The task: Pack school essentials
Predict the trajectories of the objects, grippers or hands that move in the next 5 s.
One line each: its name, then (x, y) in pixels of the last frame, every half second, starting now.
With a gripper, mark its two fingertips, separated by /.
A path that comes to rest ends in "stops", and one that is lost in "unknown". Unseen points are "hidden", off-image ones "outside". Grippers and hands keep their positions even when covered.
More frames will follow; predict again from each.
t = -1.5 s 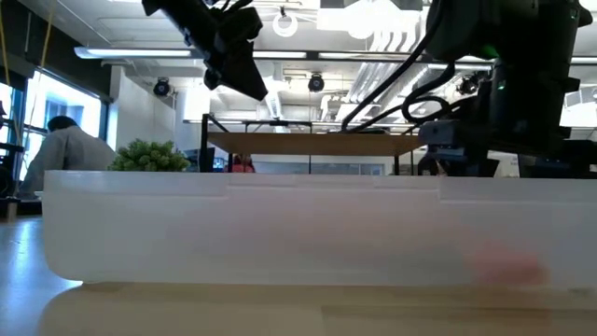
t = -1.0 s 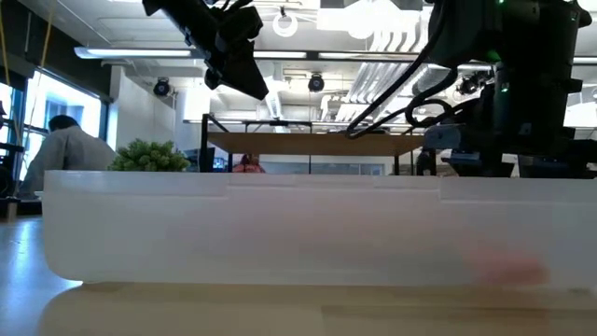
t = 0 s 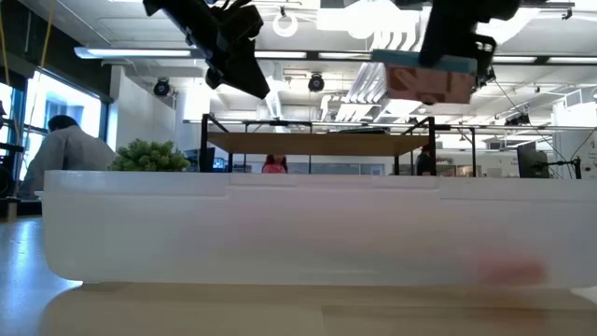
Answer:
teal and pink box: (428, 77) (424, 122) (421, 166) (424, 203) hidden hidden hidden hidden hidden hidden hidden
robot's left gripper: (262, 91)/(266, 87) (263, 90)/(266, 87) (263, 90)/(266, 86) (263, 90)/(266, 86) (263, 90)/(267, 86) (263, 90)/(267, 86) (263, 90)/(267, 86) (267, 86)/(271, 81) (272, 79)/(277, 73) (287, 82)/(300, 67) (311, 131)/(324, 122)
robot's right gripper: (424, 68)/(429, 104) (398, 120)/(386, 141) (434, 172)/(404, 183) (431, 171)/(401, 184) (384, 89)/(391, 125) (358, 18)/(384, 51) outside/(396, 14) outside/(428, 5) outside stops

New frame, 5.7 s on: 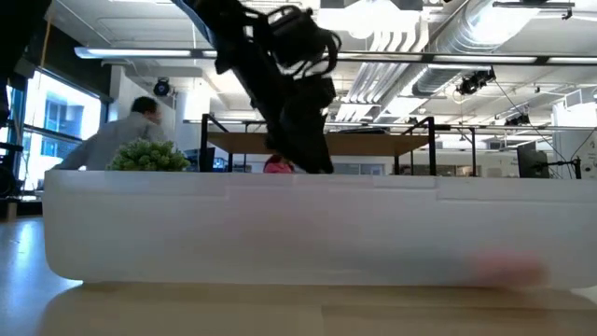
translucent white plastic bin: (326, 229) (326, 229) (326, 229) (326, 229) (326, 229) (326, 229) (326, 229) (326, 229) (326, 229) (332, 231) (351, 238)
robot's left gripper: (316, 168)/(329, 165) (312, 197)/(324, 198) (307, 210)/(317, 214) (306, 217)/(309, 218) (309, 218)/(309, 218) (304, 221)/(304, 221) (261, 212)/(261, 212) (260, 210)/(260, 210) (284, 194)/(285, 194) (275, 197)/(276, 196) (278, 197)/(277, 196)

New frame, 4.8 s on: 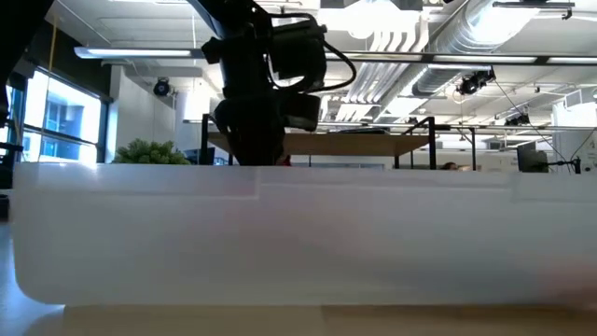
translucent white plastic bin: (347, 236) (357, 242) stops
yellow crayon box: hidden hidden hidden hidden hidden hidden hidden hidden hidden (328, 136) (335, 64)
robot's left gripper: (276, 197)/(276, 196) (290, 192)/(290, 193) (295, 191)/(295, 190) (298, 195)/(298, 194) (292, 208)/(293, 210) (290, 220)/(290, 223) (288, 226)/(288, 227) (290, 225)/(290, 225) (305, 192)/(305, 191) (335, 116)/(335, 113) (332, 64)/(331, 59)

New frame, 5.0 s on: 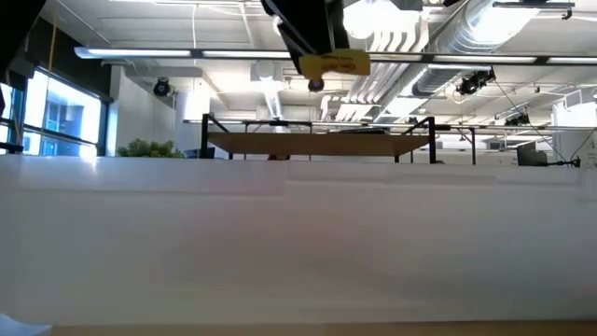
robot's left gripper: (332, 64)/(331, 59) (356, 41)/(356, 33) (339, 59)/(341, 53) (304, 44)/(304, 43) (278, 55)/(278, 54) (271, 50)/(271, 50) (283, 56)/(283, 56) (295, 66)/(295, 66) (301, 72)/(301, 72) (305, 45)/(305, 45) outside
robot's right gripper: outside/(444, 5) outside/(444, 12) outside/(470, 4) outside outside outside outside outside outside outside outside

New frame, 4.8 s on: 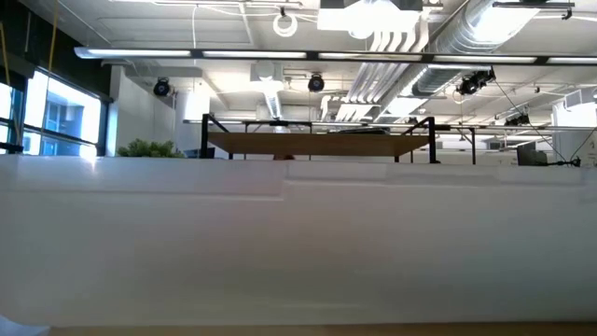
robot's left gripper: outside outside outside outside outside outside (70, 13)/(70, 13) (76, 14)/(76, 14) (75, 14)/(75, 13) (80, 25)/(70, 7) (152, 58)/(150, 46)
robot's right gripper: outside outside outside outside outside outside outside (486, 74)/(479, 92) (545, 103)/(513, 147) (453, 53)/(456, 75) (421, 25)/(438, 36)

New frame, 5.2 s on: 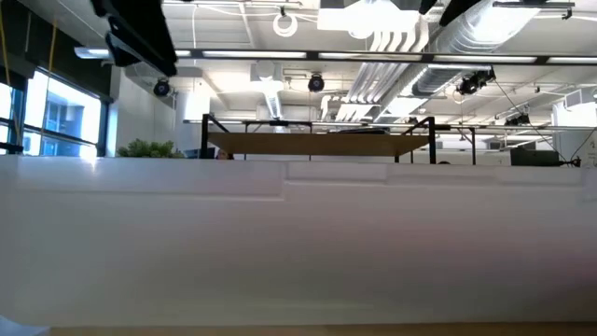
robot's left gripper: (182, 74)/(183, 66) (208, 98)/(212, 93) (212, 110)/(217, 107) (211, 114)/(215, 112) (223, 107)/(228, 105) stops
robot's right gripper: (422, 16)/(440, 26) (449, 14)/(469, 21) (478, 66)/(501, 64) (462, 125)/(484, 128) (465, 155)/(488, 161) (463, 178)/(485, 187) (456, 165)/(476, 172) (457, 184)/(479, 190) (466, 204)/(488, 208) (470, 206)/(487, 209) (473, 215)/(490, 218)

